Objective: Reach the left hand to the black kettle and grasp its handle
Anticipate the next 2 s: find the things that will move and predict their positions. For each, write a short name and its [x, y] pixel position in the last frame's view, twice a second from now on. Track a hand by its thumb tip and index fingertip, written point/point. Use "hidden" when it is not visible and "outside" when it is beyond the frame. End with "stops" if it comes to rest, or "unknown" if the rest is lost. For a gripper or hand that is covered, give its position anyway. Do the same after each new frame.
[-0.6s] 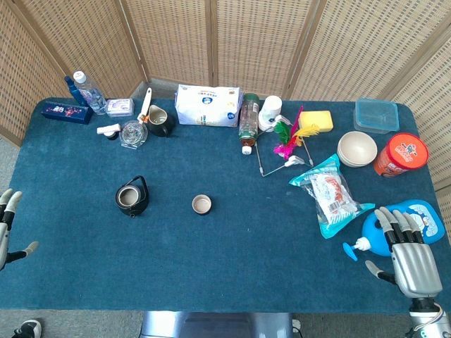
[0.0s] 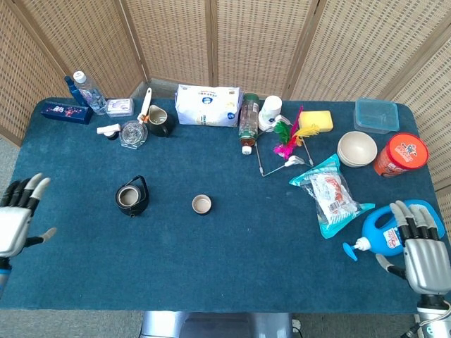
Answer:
black kettle: [132, 198] [132, 198] [132, 198] [135, 198] [139, 204]
left robot hand: [55, 230]/[49, 180] [111, 199]/[131, 157] [136, 192]/[160, 154] [150, 189]/[172, 161] [153, 188]/[165, 173]
right robot hand: [378, 256]/[393, 205] [388, 250]/[406, 199] [392, 248]/[412, 198] stops

